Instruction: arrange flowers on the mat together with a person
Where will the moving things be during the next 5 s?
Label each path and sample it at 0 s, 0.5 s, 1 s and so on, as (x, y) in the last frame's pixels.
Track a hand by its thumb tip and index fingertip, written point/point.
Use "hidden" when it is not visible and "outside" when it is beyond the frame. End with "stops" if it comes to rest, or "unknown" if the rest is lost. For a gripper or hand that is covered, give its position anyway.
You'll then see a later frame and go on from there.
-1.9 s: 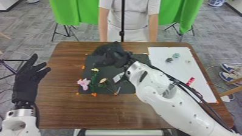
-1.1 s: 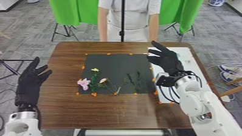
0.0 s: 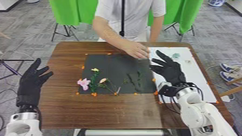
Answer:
dark blue flower head: (169, 60) hidden (118, 80) stops
left robot hand: (53, 73)/(40, 59) (53, 73)/(40, 59) (53, 73)/(40, 59) (51, 73)/(37, 58) (50, 72)/(36, 56) (51, 70)/(37, 54) (53, 69)/(39, 54) (54, 69)/(40, 53) (55, 68)/(41, 52) (55, 68)/(40, 52) (54, 69)/(39, 53)
right robot hand: (150, 67)/(157, 51) (152, 69)/(159, 54) (152, 70)/(158, 54) (151, 70)/(158, 54) (165, 67)/(169, 51) (181, 64)/(183, 50) (183, 65)/(185, 53) (185, 66)/(188, 57) (185, 66)/(188, 59) (184, 64)/(186, 58) (167, 53)/(167, 48)
human hand on the left: (145, 52)/(149, 55) (166, 59)/(168, 61) (117, 74)/(117, 80) (109, 48)/(107, 52) outside outside outside outside outside outside outside

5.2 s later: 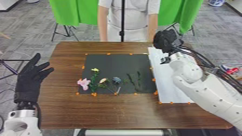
light teal flower head: hidden hidden (176, 56) (176, 56) hidden hidden hidden (176, 56) hidden hidden (146, 79)
left robot hand: (54, 69)/(39, 53) (55, 70)/(40, 54) (56, 70)/(42, 54) (55, 70)/(42, 54) (54, 70)/(40, 54) (53, 71)/(39, 55) (53, 71)/(40, 56) (56, 73)/(43, 58) (56, 71)/(44, 57) stops
right robot hand: (155, 47)/(154, 42) (141, 60)/(139, 56) (129, 72)/(127, 67) (130, 73)/(128, 67) (131, 66)/(129, 59) (133, 58)/(131, 50) (157, 58)/(158, 45) (162, 66)/(169, 52) (164, 70)/(174, 55) (161, 71)/(169, 57) (157, 71)/(165, 56)
human hand on the left: outside outside outside outside outside outside outside (157, 41)/(161, 46) (177, 55)/(180, 57) (148, 76)/(150, 80) (159, 40)/(159, 45)

